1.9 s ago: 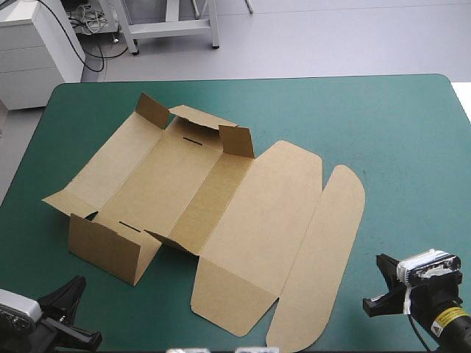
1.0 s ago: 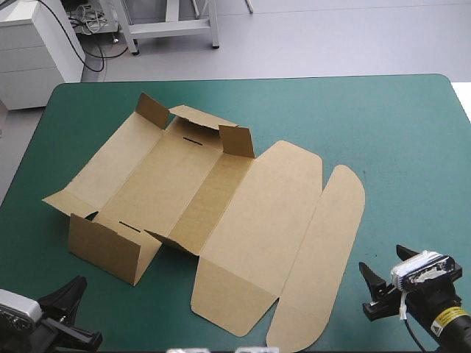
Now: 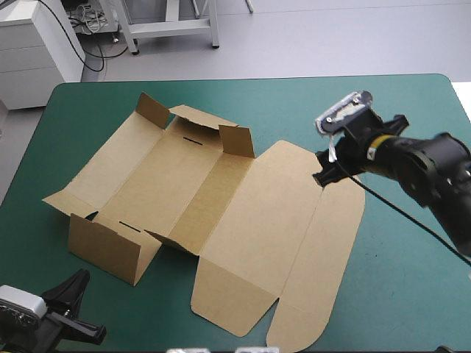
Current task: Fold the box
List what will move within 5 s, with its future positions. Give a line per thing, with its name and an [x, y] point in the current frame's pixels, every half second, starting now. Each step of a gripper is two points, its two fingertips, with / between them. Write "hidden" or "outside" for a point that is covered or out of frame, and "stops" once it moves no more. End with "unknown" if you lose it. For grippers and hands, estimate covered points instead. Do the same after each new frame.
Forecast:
brown cardboard box: [216, 215] [216, 215] [216, 215] [216, 215] [216, 215] [216, 215] [216, 215] [215, 218] [214, 221] [214, 225] [214, 230]
right gripper: [322, 154]/[361, 135] [288, 130]/[316, 116] [263, 119]/[283, 106] [248, 126]/[267, 111] [237, 132]/[255, 117] [234, 139]/[250, 125] [231, 146]/[244, 133] [229, 149]/[240, 138] [228, 150]/[236, 142] [228, 151]/[232, 146] [222, 154]/[224, 151]

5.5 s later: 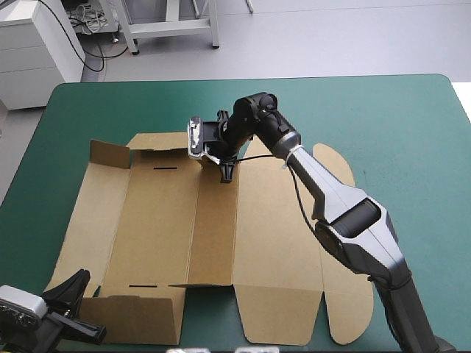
left gripper: [82, 270]/[88, 273] [82, 270]/[88, 273] [82, 270]/[88, 273] [82, 270]/[88, 273] [82, 270]/[88, 273] [82, 270]/[88, 273] [82, 270]/[88, 273] [74, 269]/[97, 276] [75, 267]/[108, 277] [94, 243]/[113, 256] [113, 205]/[118, 223]
right gripper: [216, 160]/[216, 155] [210, 169]/[210, 165] [209, 166]/[210, 161] [212, 150]/[217, 135] [225, 127]/[239, 105] [287, 130]/[321, 109] [359, 242]/[384, 230] [370, 270]/[375, 266] [373, 274]/[378, 269] stops

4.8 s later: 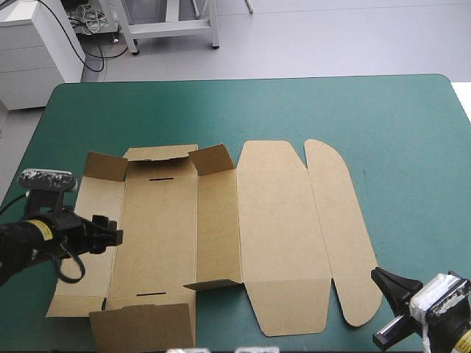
brown cardboard box: [219, 238] [219, 238] [219, 238] [219, 238] [219, 238] [219, 238] [219, 238] [222, 235] [225, 229] stops
left gripper: [108, 222]/[114, 238] [118, 185]/[123, 205] [65, 174]/[75, 193] [57, 223]/[66, 241] [58, 232]/[69, 249] [63, 239]/[73, 255] [71, 248]/[77, 260] [77, 252]/[80, 255] [78, 238]/[82, 243] [61, 216]/[67, 226] [44, 195]/[52, 209]

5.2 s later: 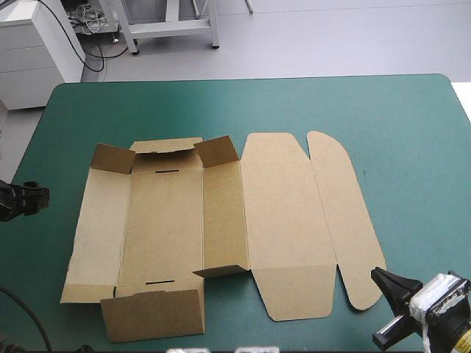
brown cardboard box: [224, 229] [224, 229] [224, 229] [224, 229] [227, 229] [220, 232] [217, 226] [232, 244] [247, 252] [252, 246] [250, 248]
left gripper: [38, 188]/[46, 204] [44, 191]/[53, 208] [60, 219]/[73, 227] [83, 245]/[101, 240] [100, 246]/[110, 243] [98, 237]/[102, 238] [100, 184]/[103, 187] [162, 154]/[163, 158] [204, 155]/[205, 160] [220, 150]/[220, 155] [215, 163]/[215, 168]
right gripper: [373, 274]/[378, 269] [373, 274]/[378, 269] [373, 274]/[378, 269] [373, 274]/[378, 269] [374, 273]/[378, 268] [375, 272]/[379, 268] [373, 273]/[378, 269] [373, 274]/[378, 269] [375, 272]/[380, 267] [395, 257]/[399, 253] [380, 264]/[407, 253]

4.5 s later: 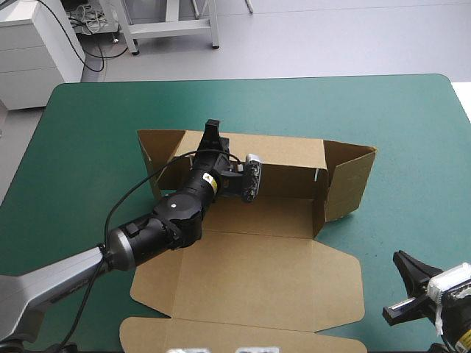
left gripper: [220, 150]/[220, 155] [215, 163]/[215, 168] stops
right gripper: [395, 257]/[400, 252] [379, 264]/[407, 253] [370, 218]/[404, 206] [361, 172]/[401, 159] [352, 125]/[397, 111] [343, 131]/[377, 120] [335, 137]/[357, 129] [329, 162]/[347, 156] [325, 200]/[343, 196] [314, 211]/[336, 206] [303, 204]/[326, 199]

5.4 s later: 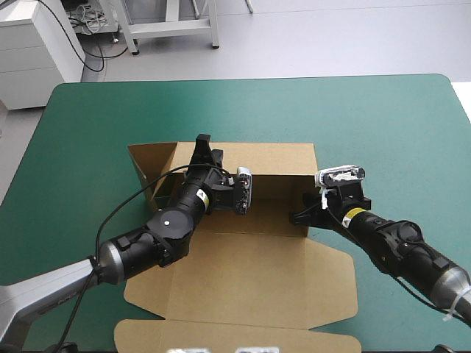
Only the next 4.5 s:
brown cardboard box: [238, 249] [233, 242] [248, 241] [264, 241] [275, 238] [270, 226] stops
left gripper: [213, 162]/[213, 168] [243, 163]/[242, 195] [200, 153]/[202, 175] [156, 143]/[160, 155] [119, 146]/[127, 151] [107, 200]/[122, 209] [99, 224]/[109, 230] [90, 248]/[96, 251] [85, 250]/[91, 253] [90, 256]/[96, 258]
right gripper: [304, 198]/[311, 196] [287, 180]/[293, 178] [300, 170]/[306, 169] [313, 161]/[319, 160] [322, 153]/[328, 152] [315, 148]/[321, 147] [312, 142]/[325, 140] [309, 136]/[328, 133] [320, 111]/[342, 108] [311, 160]/[328, 156]

